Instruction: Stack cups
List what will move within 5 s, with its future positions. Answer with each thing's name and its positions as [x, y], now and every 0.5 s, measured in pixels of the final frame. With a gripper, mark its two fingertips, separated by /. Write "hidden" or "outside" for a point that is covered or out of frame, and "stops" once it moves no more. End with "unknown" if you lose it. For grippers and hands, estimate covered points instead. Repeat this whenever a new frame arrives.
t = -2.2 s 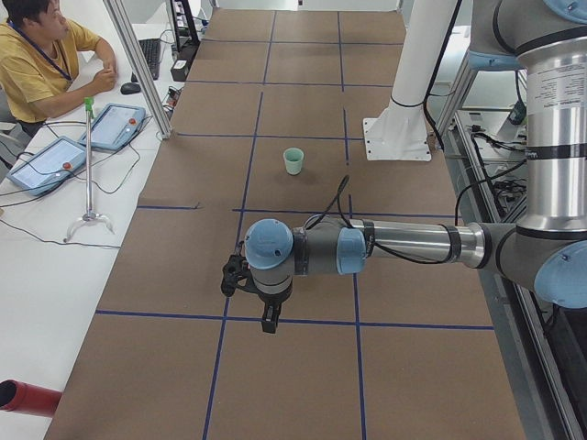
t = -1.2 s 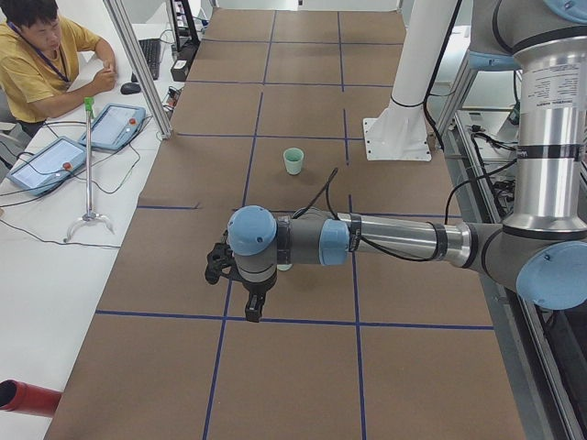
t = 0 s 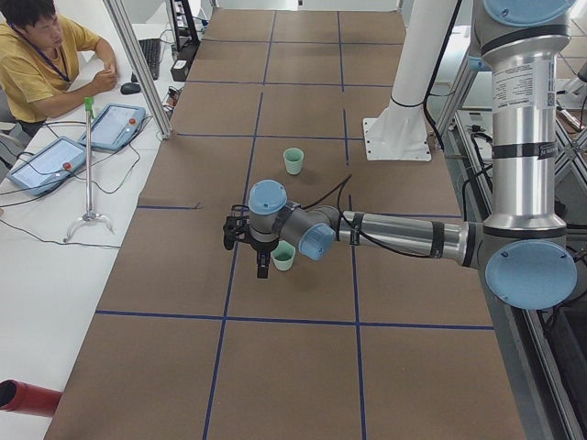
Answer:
light green cup: [283, 257] [283, 257] [283, 257] [283, 252] [283, 245] [277, 224] [266, 175] [276, 148] [283, 143] [287, 145] [290, 147]
robot gripper: [262, 278]/[265, 269] [270, 279]/[272, 269] [277, 281]/[279, 269] [279, 273]/[281, 262] [280, 262]/[281, 254] [276, 235]/[277, 230] [270, 181]/[268, 176] [282, 152]/[279, 148] [290, 147]/[286, 143] [293, 148]/[289, 144] [295, 149]/[293, 146]

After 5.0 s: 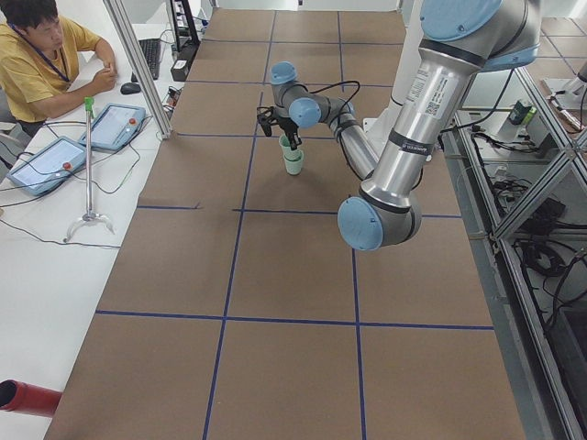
robot gripper: [295, 149]/[293, 146] [298, 149]/[294, 146] [297, 152]/[294, 149] [296, 157]/[293, 153] [280, 200]/[277, 196] [264, 244]/[261, 239] [267, 276]/[265, 271] [269, 309]/[270, 302] [270, 331]/[273, 324] stops

